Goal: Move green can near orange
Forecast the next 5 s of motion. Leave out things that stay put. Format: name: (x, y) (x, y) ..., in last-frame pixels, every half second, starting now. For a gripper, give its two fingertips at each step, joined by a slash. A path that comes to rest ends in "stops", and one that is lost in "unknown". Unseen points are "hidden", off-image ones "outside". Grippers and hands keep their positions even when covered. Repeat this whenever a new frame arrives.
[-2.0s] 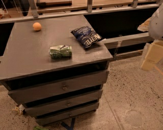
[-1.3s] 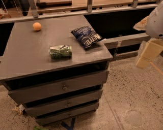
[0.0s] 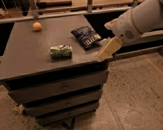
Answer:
robot gripper: (98, 60)/(104, 25) (92, 63)/(101, 31) (82, 69)/(93, 42) (77, 69)/(88, 44) (74, 66)/(83, 41) (71, 64)/(78, 39) (68, 63)/(75, 38) (66, 61)/(71, 39) (63, 56)/(65, 43) (62, 54)/(64, 43) (61, 54)/(63, 43)

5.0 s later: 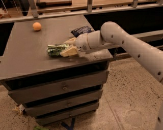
green can: (58, 50) (58, 47) (59, 45) (59, 41) (58, 37) (60, 33) (61, 29) (59, 26) (56, 24) (54, 24) (52, 25)
robot gripper: (61, 54)/(63, 43) (60, 51)/(64, 41) (60, 49)/(65, 39) (60, 45)/(66, 36) (59, 41)/(65, 31) (61, 37)/(67, 28) (61, 32)/(67, 24) (59, 30)/(65, 22) (57, 28)/(63, 19) (55, 27)/(60, 19) (53, 28)/(58, 20)

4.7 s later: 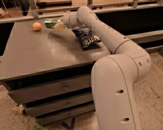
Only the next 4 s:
green can: (53, 24) (52, 25) (51, 26) (50, 27) (51, 27) (52, 27) stops
robot gripper: (54, 27)/(60, 19) (52, 29)/(58, 20) (51, 30)/(57, 21) (51, 30)/(57, 22) (51, 32)/(59, 20) (50, 34)/(62, 18) (50, 35)/(64, 17) (52, 34)/(67, 16) (57, 30)/(72, 13)

